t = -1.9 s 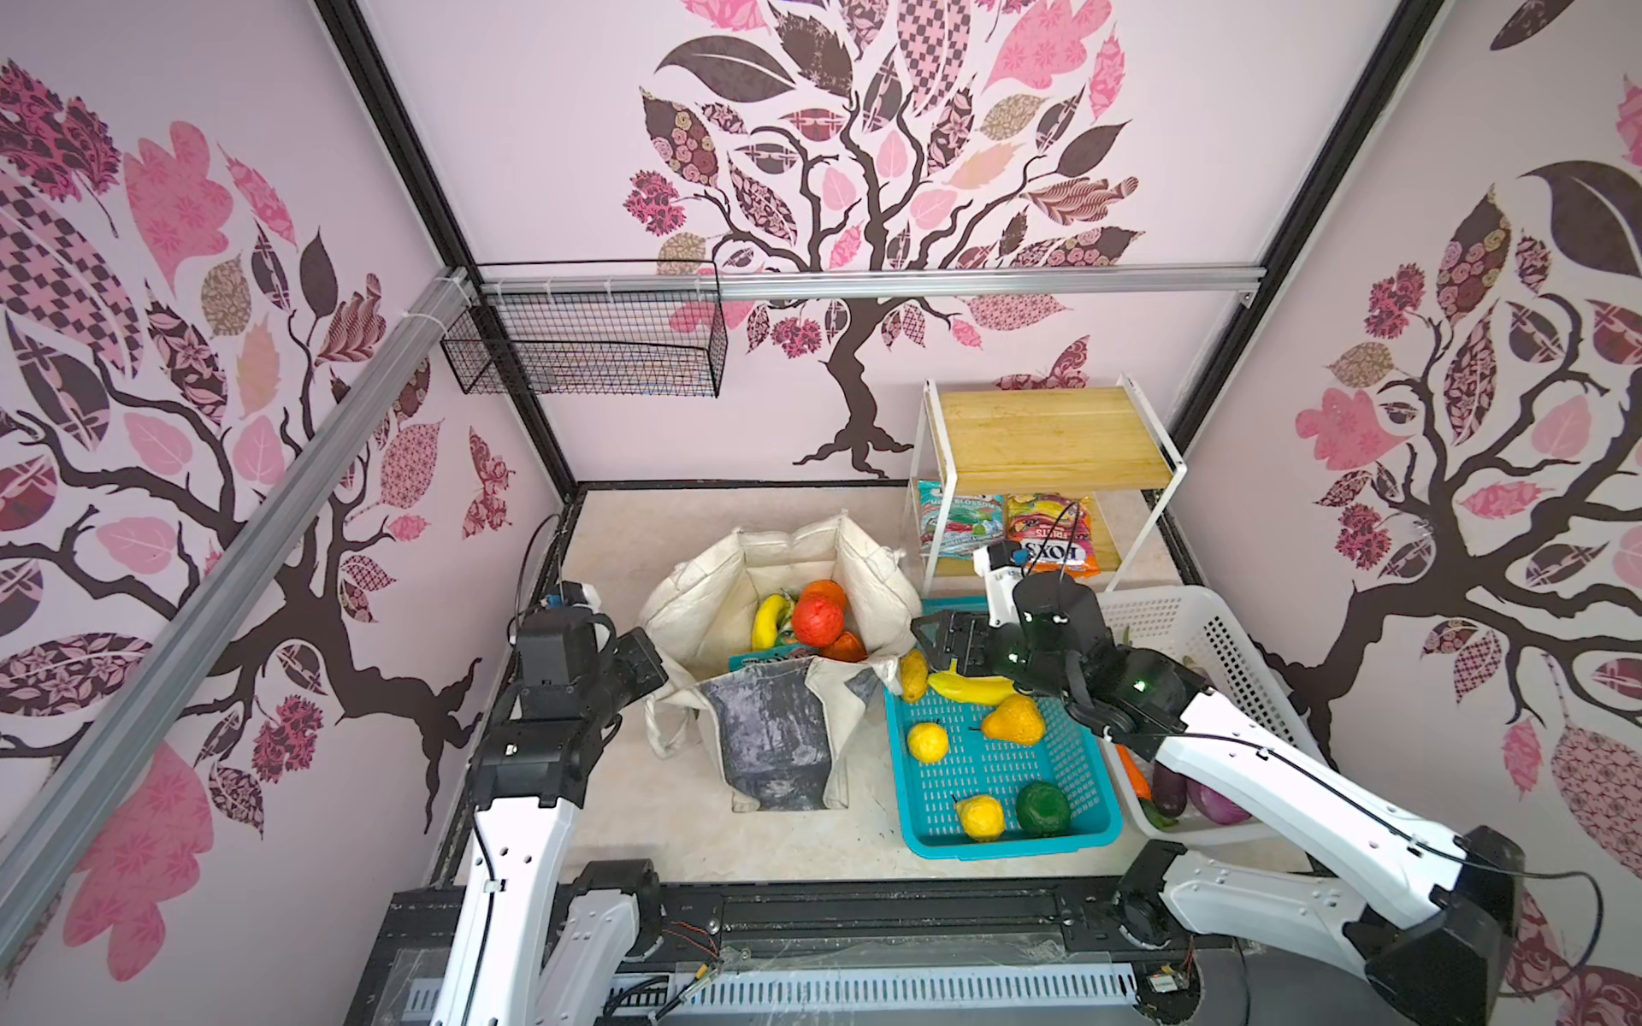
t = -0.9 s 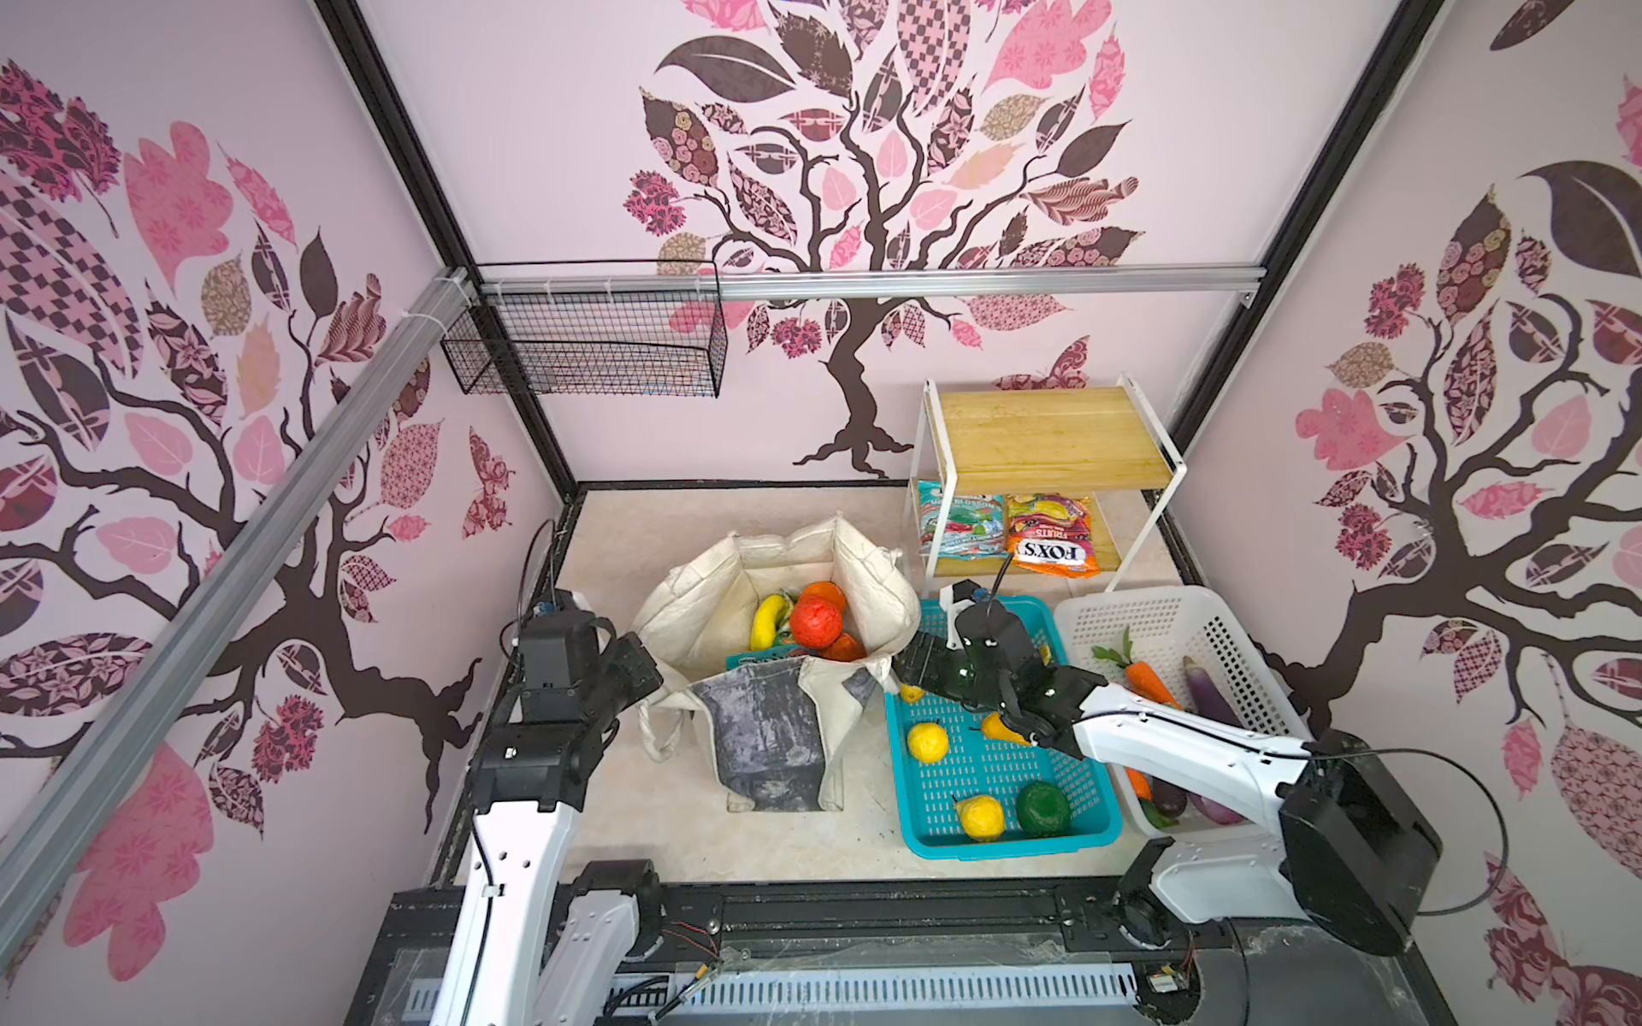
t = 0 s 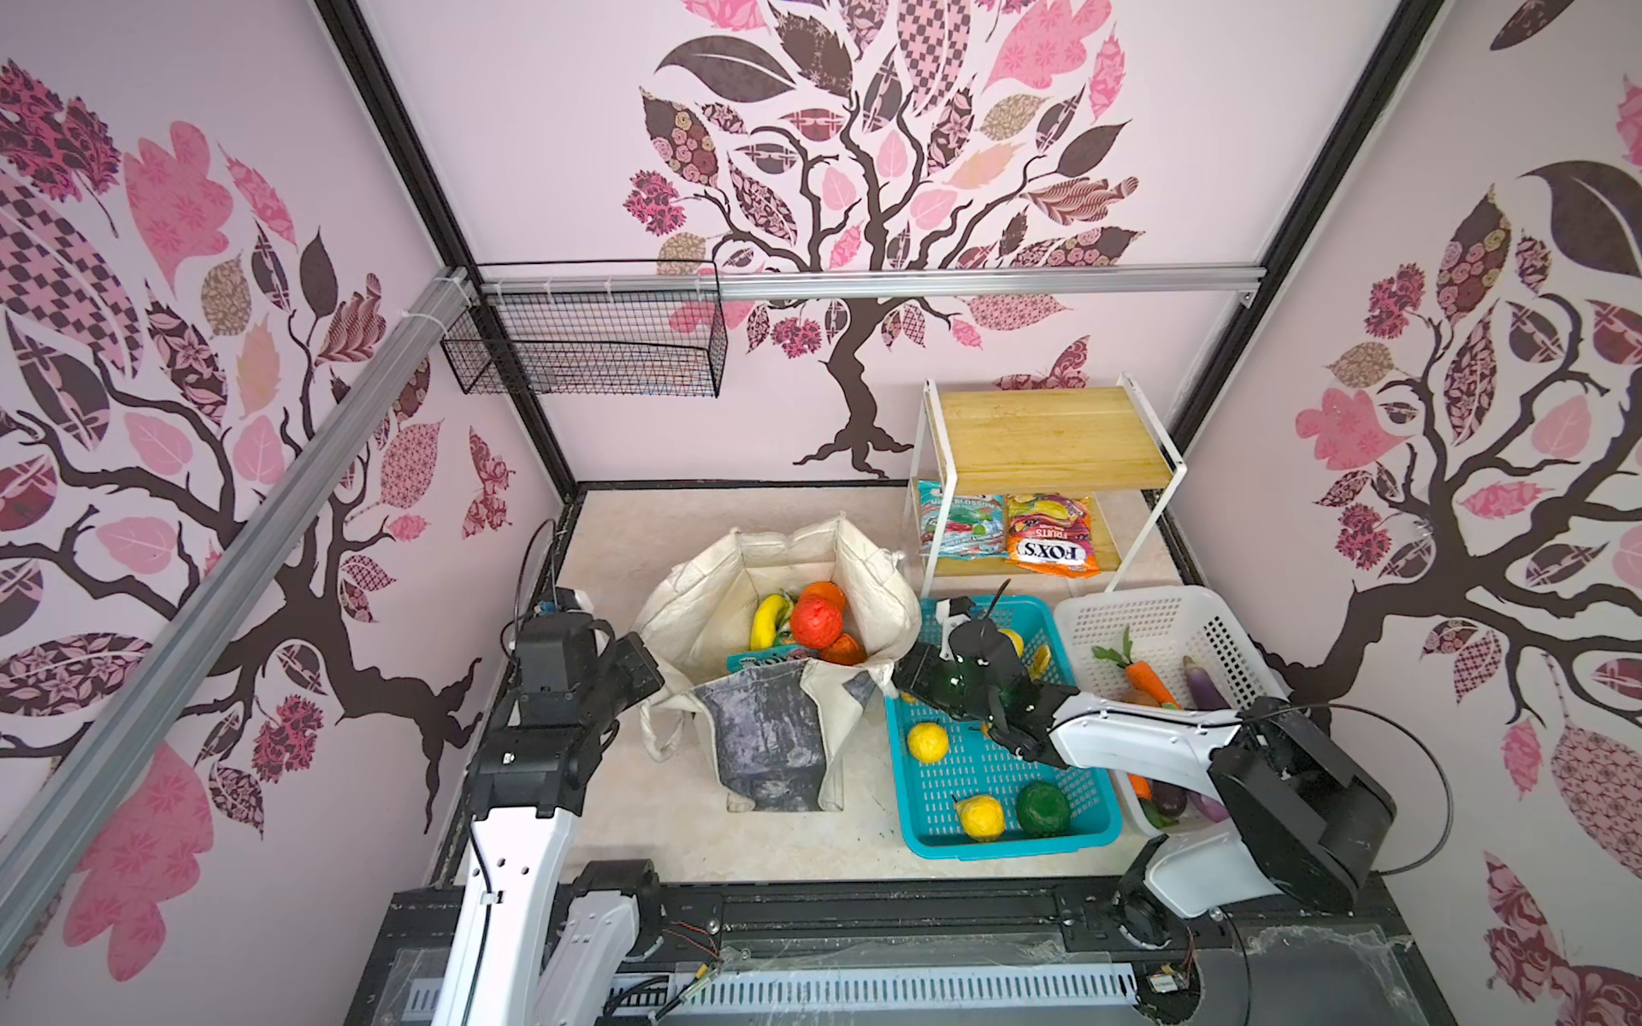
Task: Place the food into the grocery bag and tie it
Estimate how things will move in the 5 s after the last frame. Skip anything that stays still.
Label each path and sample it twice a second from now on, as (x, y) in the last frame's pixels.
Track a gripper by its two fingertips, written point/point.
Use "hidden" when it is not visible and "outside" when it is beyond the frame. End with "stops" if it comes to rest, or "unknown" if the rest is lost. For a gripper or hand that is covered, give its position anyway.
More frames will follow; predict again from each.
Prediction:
robot's left gripper: (639, 651)/(640, 650) (640, 650)/(641, 649) (594, 661)/(655, 622) (576, 719)/(602, 662) (674, 740)/(676, 695) (682, 694)/(682, 692) (572, 584)/(572, 582) (708, 527)/(710, 526) (726, 563)/(729, 562) (781, 553)/(783, 553) (819, 562)/(827, 561)
robot's right gripper: (880, 658)/(895, 667) (908, 653)/(911, 654) (925, 613)/(929, 614) (947, 617)/(951, 617) (940, 620)/(944, 621) (939, 618)/(943, 618) (935, 540)/(940, 539) (824, 563)/(828, 561) (752, 612)/(755, 609) (771, 646)/(774, 643) (772, 649)/(774, 646)

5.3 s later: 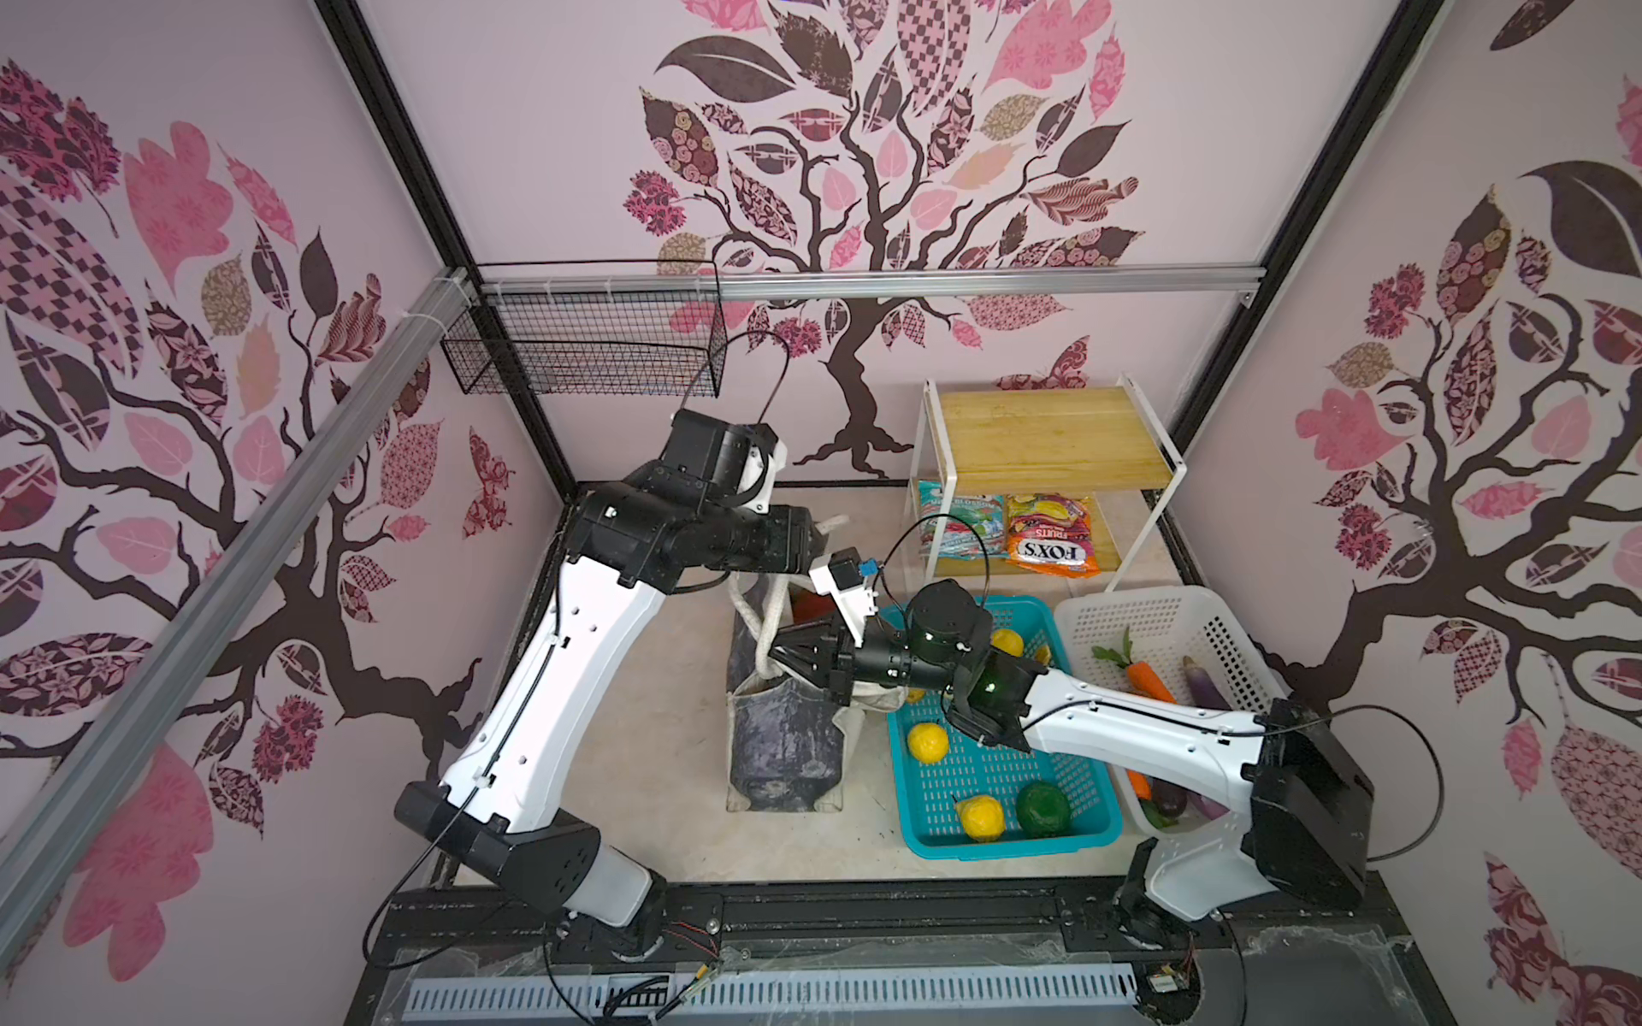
robot's left gripper: (773, 542)/(816, 542) (684, 490)/(765, 490) (697, 563)/(747, 540) (770, 554)/(783, 542) (771, 568)/(790, 554) (777, 562)/(779, 561) (767, 530)/(768, 529) (754, 534)/(756, 533) stops
robot's right gripper: (761, 646)/(763, 643) (756, 646)/(758, 643) (755, 647)/(757, 643) (756, 652)/(757, 649) (761, 656)/(762, 652) (766, 654)/(767, 650) (819, 609)/(840, 578) (846, 594)/(872, 554) (803, 607)/(820, 575) (774, 657)/(783, 603) (769, 665)/(771, 610)

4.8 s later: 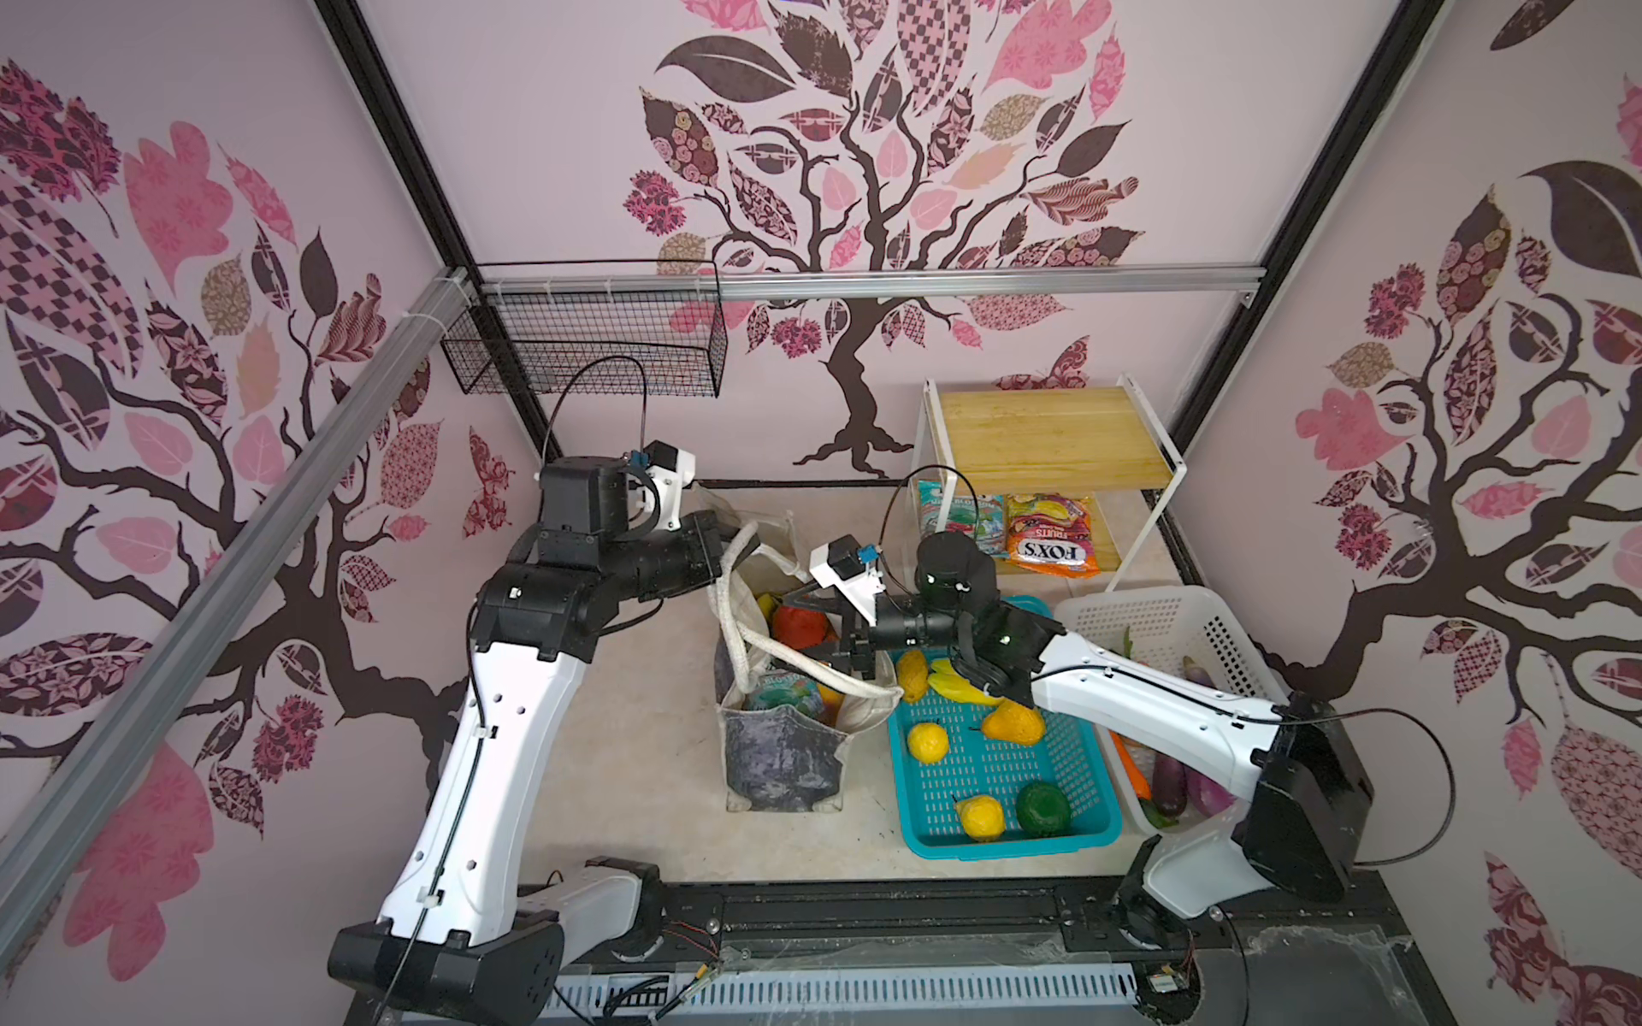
cream canvas tote bag: (795, 657) (793, 657) (784, 663) (774, 665) (765, 668) (763, 669) (771, 666) (776, 663) (771, 659) (762, 657) (741, 642)
robot's left gripper: (750, 541)/(752, 541) (755, 542)/(757, 541) (757, 543)/(758, 542) (758, 541)/(760, 540) (707, 564)/(709, 563) (636, 557)/(638, 555) (655, 564)/(657, 563) (639, 548)/(641, 546) (606, 561)/(608, 560) (603, 567)/(605, 565) (585, 555)/(586, 553)
robot's right gripper: (775, 663)/(783, 603) (744, 686)/(741, 632) (729, 698)/(720, 647) (708, 682)/(704, 663) (746, 640)/(748, 636) (791, 596)/(795, 593) (823, 592)/(827, 590) (782, 563)/(786, 560) (782, 545)/(786, 543) (855, 567)/(859, 566) (866, 545)/(870, 544)

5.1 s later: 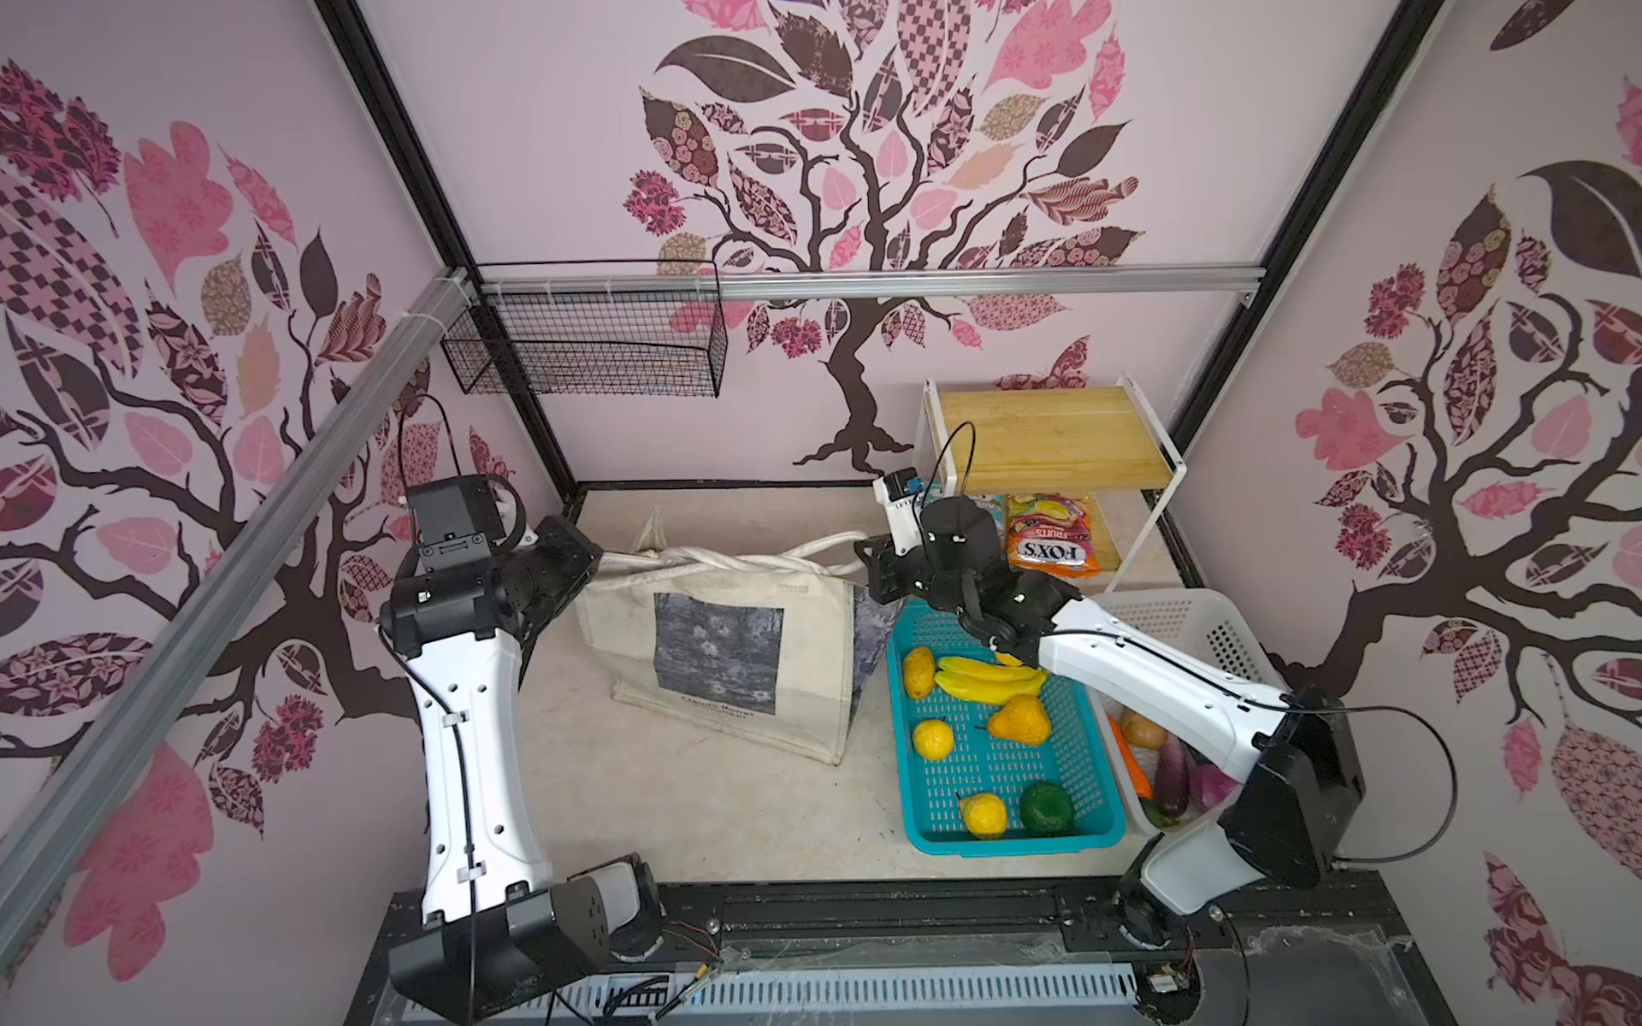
robot's left gripper: (583, 554)/(585, 552) (575, 529)/(576, 527) (572, 548)/(574, 546) (572, 555)/(573, 553) (570, 570)/(572, 568) (569, 579)/(594, 543) (506, 576)/(567, 528) (520, 623)/(588, 583) (567, 660)/(629, 629) (602, 664)/(661, 633) (599, 653)/(663, 623)
robot's right gripper: (865, 545)/(869, 543) (852, 529)/(855, 528) (843, 536)/(847, 535) (832, 518)/(836, 516) (827, 521)/(832, 520) (797, 531)/(822, 515) (820, 531)/(878, 500) (950, 601)/(1015, 580) (1016, 620)/(1082, 625) (1021, 631)/(1087, 637) (1034, 627)/(1102, 632)

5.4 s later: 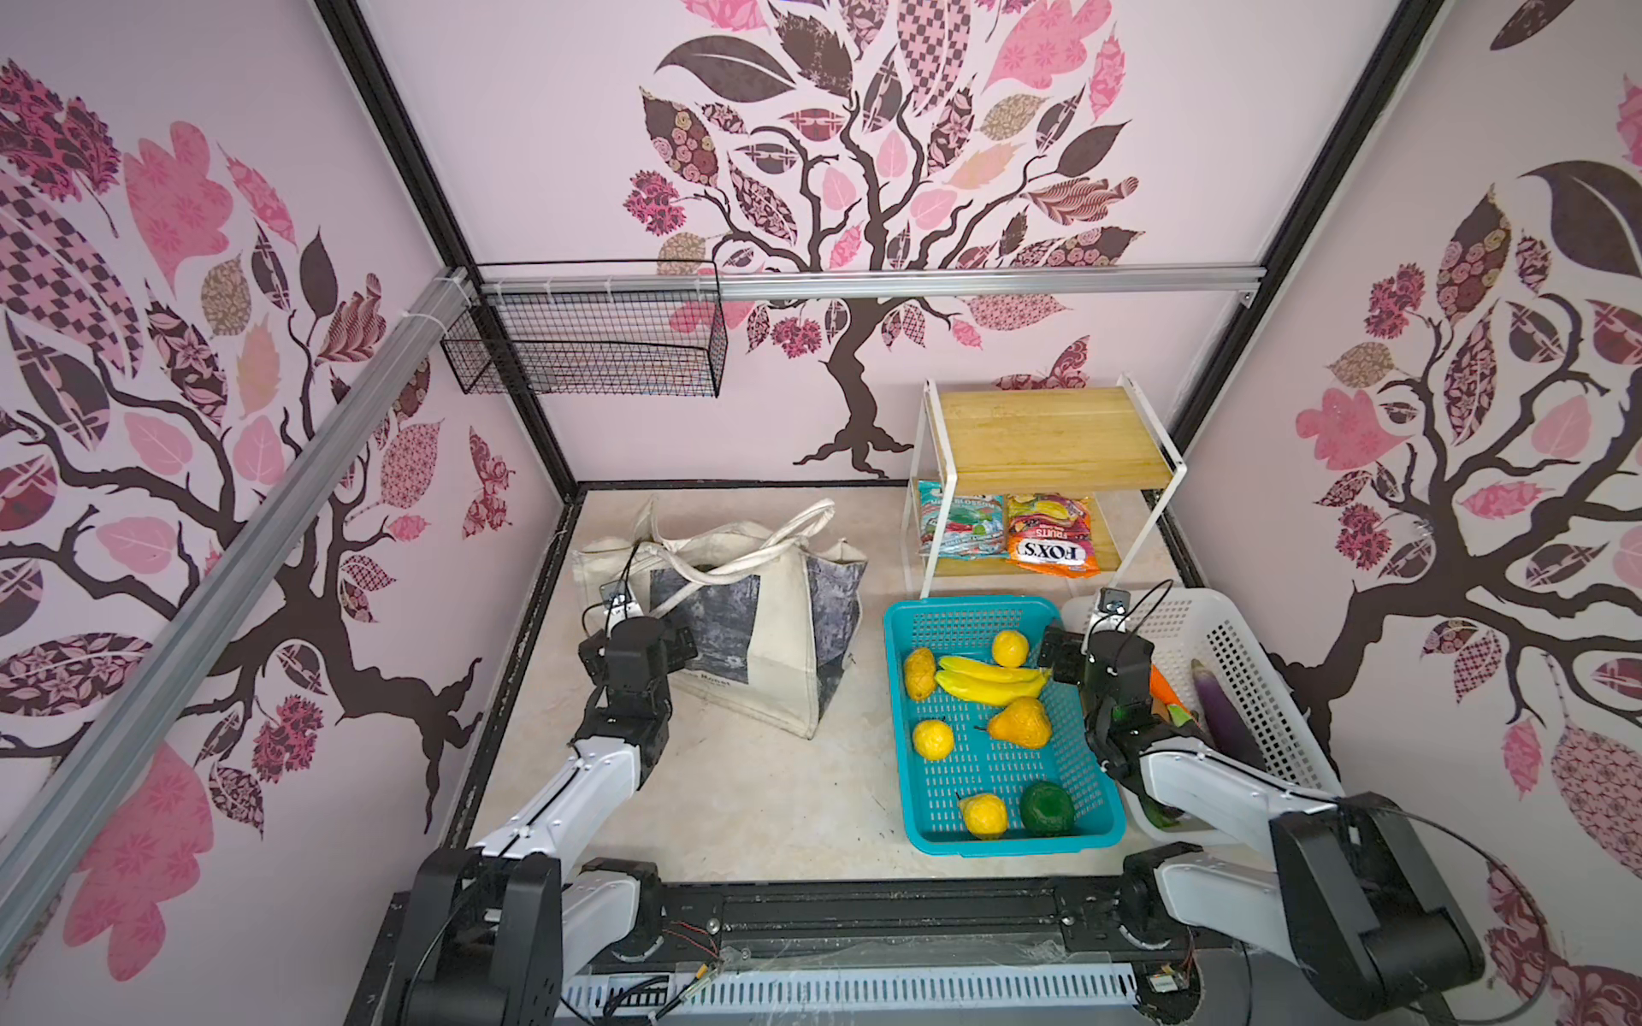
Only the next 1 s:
robot's left gripper: (604, 631)/(668, 611) (603, 608)/(664, 592) (612, 597)/(673, 586)

